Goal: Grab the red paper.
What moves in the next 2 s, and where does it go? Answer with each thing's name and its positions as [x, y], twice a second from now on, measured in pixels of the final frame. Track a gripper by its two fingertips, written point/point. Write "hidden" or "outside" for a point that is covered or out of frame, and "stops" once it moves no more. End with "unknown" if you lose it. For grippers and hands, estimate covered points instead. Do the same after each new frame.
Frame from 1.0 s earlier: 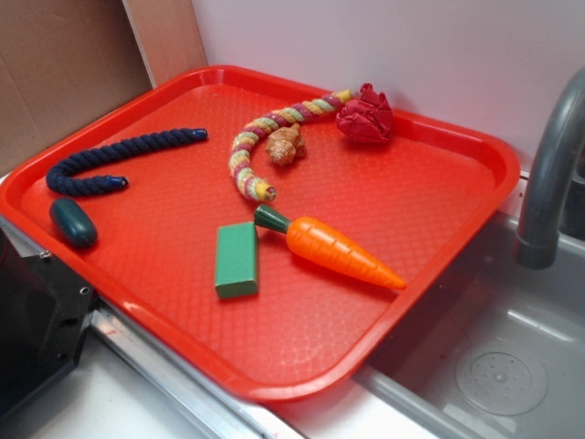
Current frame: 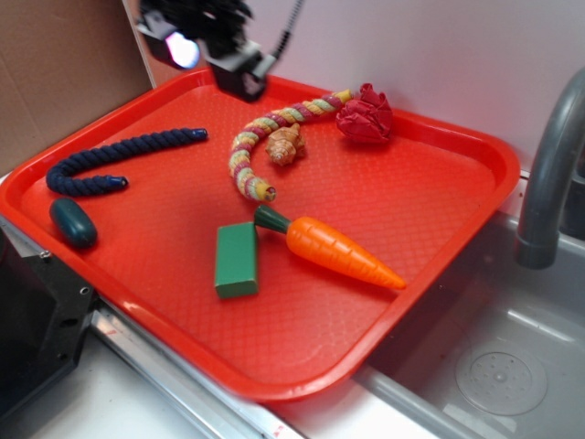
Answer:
crumpled red paper: [365, 116] [365, 116] [365, 116] [335, 96] [285, 62]
robot's right gripper: [191, 49]/[247, 70] [294, 83]/[346, 104] [365, 110]/[415, 133] [372, 114]/[408, 131] [284, 49]/[316, 59]

